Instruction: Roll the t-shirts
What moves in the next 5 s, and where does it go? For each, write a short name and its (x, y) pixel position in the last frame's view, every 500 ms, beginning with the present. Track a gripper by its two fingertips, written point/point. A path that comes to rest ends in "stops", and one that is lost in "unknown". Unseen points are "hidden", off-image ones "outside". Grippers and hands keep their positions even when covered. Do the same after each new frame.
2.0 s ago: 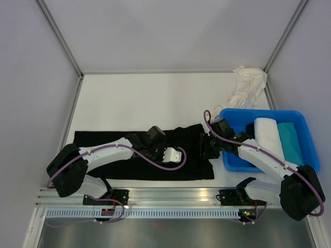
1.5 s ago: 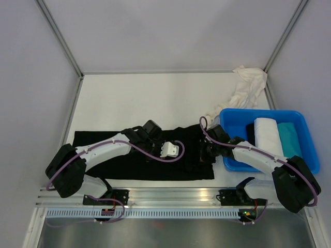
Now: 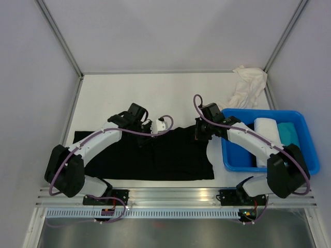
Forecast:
black t-shirt: (146, 154) (146, 150) (146, 147) (146, 147) (145, 147) (143, 143) (137, 134) (133, 128) (133, 128) (138, 123) (141, 122)
robot's left gripper: (153, 141)/(154, 145) (126, 131)/(129, 133) (124, 128)/(127, 130) (100, 122)/(105, 123) (84, 136)/(88, 136) (82, 131)/(89, 132) (85, 132)/(92, 133) (84, 132)/(92, 133) (85, 133)/(92, 134) stops
robot's right gripper: (192, 140)/(192, 140) (196, 135)/(196, 135) (195, 123)/(195, 123) (193, 145)/(193, 145) (196, 145)/(196, 145) (201, 155)/(201, 155) (193, 135)/(193, 135) (188, 97)/(189, 97) (190, 106)/(192, 107) (194, 92)/(194, 92) (195, 88)/(200, 91)

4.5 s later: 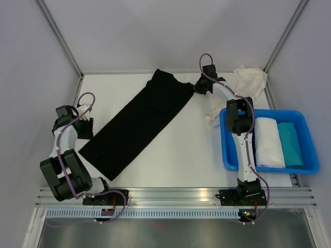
black t-shirt: (139, 123) (141, 122) (143, 121) (145, 120) (145, 120) (146, 121) (151, 121) (165, 128) (167, 130) stops
robot's left gripper: (86, 135)/(93, 135) (86, 135)/(93, 136) (87, 140)/(94, 141) (85, 141)/(93, 142) (86, 143)/(94, 143) (86, 143)/(94, 144) (90, 142)/(97, 143) (122, 136)/(127, 141) (132, 149)/(134, 159) (141, 179)/(136, 189) (142, 182)/(136, 191)
robot's right gripper: (194, 91)/(194, 91) (195, 89)/(201, 92) (163, 106)/(171, 103) (127, 179)/(130, 170) (117, 183)/(120, 173) (120, 177)/(122, 168) (140, 170)/(140, 170) (180, 182)/(180, 182) (181, 178)/(186, 174) (180, 175)/(185, 167) (190, 190)/(187, 180)

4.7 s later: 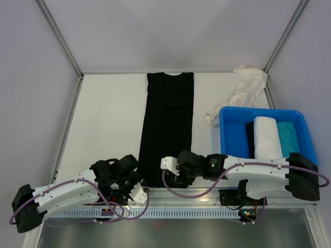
black t-shirt: (167, 130) (167, 130) (167, 130) (167, 130) (167, 130) (168, 129) (169, 125) (169, 122) (169, 120) (169, 119) (169, 122)
robot's left gripper: (141, 182)/(135, 191) (142, 182)/(136, 190) (141, 183)/(136, 190) (142, 177)/(137, 184) (139, 180)/(135, 186) (139, 178)/(139, 178) (143, 164)/(143, 164) (143, 161)/(143, 161) (143, 157)/(143, 157) (145, 153)/(145, 153) (144, 160)/(144, 160)
robot's right gripper: (180, 181)/(180, 171) (189, 189)/(186, 180) (187, 186)/(186, 182) (187, 184)/(186, 182) (187, 183)/(187, 182) (188, 179)/(188, 179) (187, 173)/(187, 173) (188, 165)/(188, 165) (189, 157)/(190, 156) (188, 152)/(188, 152) (187, 167)/(187, 167)

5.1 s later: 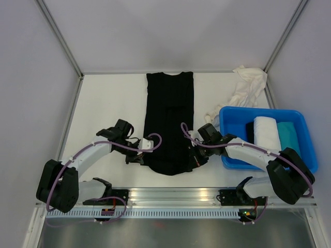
robot's left gripper: (144, 162)/(144, 162) (141, 176)/(141, 176) (145, 171)/(145, 171) (146, 163)/(146, 163) (145, 158)/(145, 158) (144, 155)/(145, 161) (145, 146)/(146, 153) (148, 156)/(148, 162) (147, 156)/(147, 163) (149, 160)/(147, 170) (146, 167)/(145, 171)
robot's right gripper: (188, 169)/(188, 169) (189, 177)/(189, 177) (191, 170)/(191, 170) (193, 165)/(193, 165) (193, 161)/(193, 161) (192, 157)/(194, 157) (194, 151)/(194, 151) (190, 164)/(190, 164) (192, 163)/(192, 163) (187, 148)/(188, 147) (188, 157)/(189, 154)

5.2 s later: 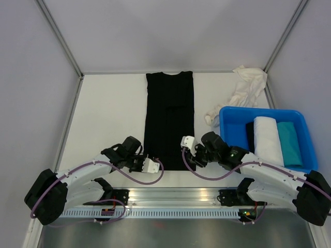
robot's left gripper: (146, 167)/(146, 167) (144, 164)/(144, 164) (144, 166)/(144, 166) (141, 170)/(141, 170) (141, 164)/(141, 164) (142, 160)/(142, 160) (144, 155)/(144, 155) (143, 155)/(143, 155) (143, 155)/(143, 156) (140, 143)/(140, 153) (143, 157)/(141, 172)
robot's right gripper: (189, 162)/(190, 157) (192, 174)/(192, 167) (192, 171)/(192, 171) (193, 174)/(193, 174) (192, 167)/(192, 167) (192, 162)/(192, 162) (193, 158)/(194, 156) (185, 162)/(186, 153) (187, 166)/(188, 158) (188, 162)/(188, 162) (188, 161)/(188, 161)

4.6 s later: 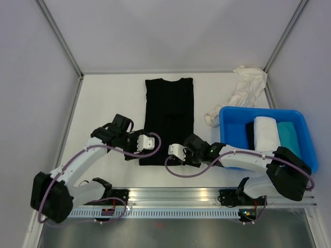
black t-shirt: (169, 123) (168, 123) (168, 123) (164, 132) stops
robot's left gripper: (141, 143)/(141, 158) (143, 154)/(142, 168) (143, 160)/(143, 160) (141, 173)/(141, 173) (138, 173)/(138, 173) (140, 171)/(140, 172) (137, 172)/(137, 172) (137, 172)/(136, 172) (137, 164)/(137, 172) (134, 163)/(136, 171) (137, 165)/(138, 171)
robot's right gripper: (188, 162)/(188, 162) (188, 161)/(188, 161) (188, 164)/(188, 164) (188, 168)/(188, 168) (188, 161)/(189, 158) (186, 151)/(188, 147) (188, 166)/(192, 162) (184, 169)/(184, 168) (182, 167)/(182, 167) (185, 163)/(185, 163) (185, 163)/(185, 163)

